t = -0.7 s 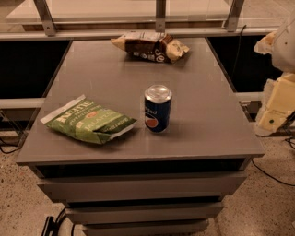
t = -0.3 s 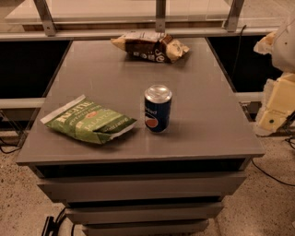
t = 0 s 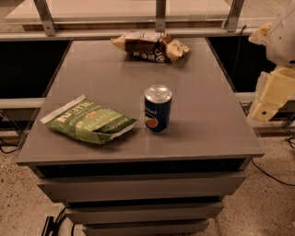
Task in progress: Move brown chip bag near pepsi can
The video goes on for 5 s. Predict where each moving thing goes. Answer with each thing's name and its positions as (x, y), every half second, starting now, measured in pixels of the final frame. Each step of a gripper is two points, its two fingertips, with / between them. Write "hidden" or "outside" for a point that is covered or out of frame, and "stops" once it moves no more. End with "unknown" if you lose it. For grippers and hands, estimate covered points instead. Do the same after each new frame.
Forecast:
robot gripper: (254, 123)/(250, 39) (234, 100)/(231, 17) (213, 80)/(214, 6) (199, 69)/(203, 2) (195, 70)/(199, 2) (185, 71)/(191, 5) (177, 71)/(187, 8) (174, 69)/(187, 12) (172, 66)/(188, 16) (172, 60)/(184, 24) (173, 49)/(175, 41)

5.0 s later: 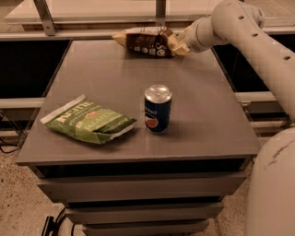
brown chip bag: (150, 42) (153, 43) (157, 44) (162, 47) (166, 53) (168, 59) (169, 67) (170, 73) (174, 78) (176, 81) (173, 87)
robot gripper: (173, 49)/(175, 41) (177, 48)/(178, 42) (181, 49)/(183, 44) (187, 51)/(188, 46) (194, 56)/(194, 51) (197, 65)/(198, 59) (200, 72)/(201, 66) (205, 78)/(205, 72) (211, 84)/(212, 77) (215, 89)/(215, 81) (214, 99)/(217, 73)

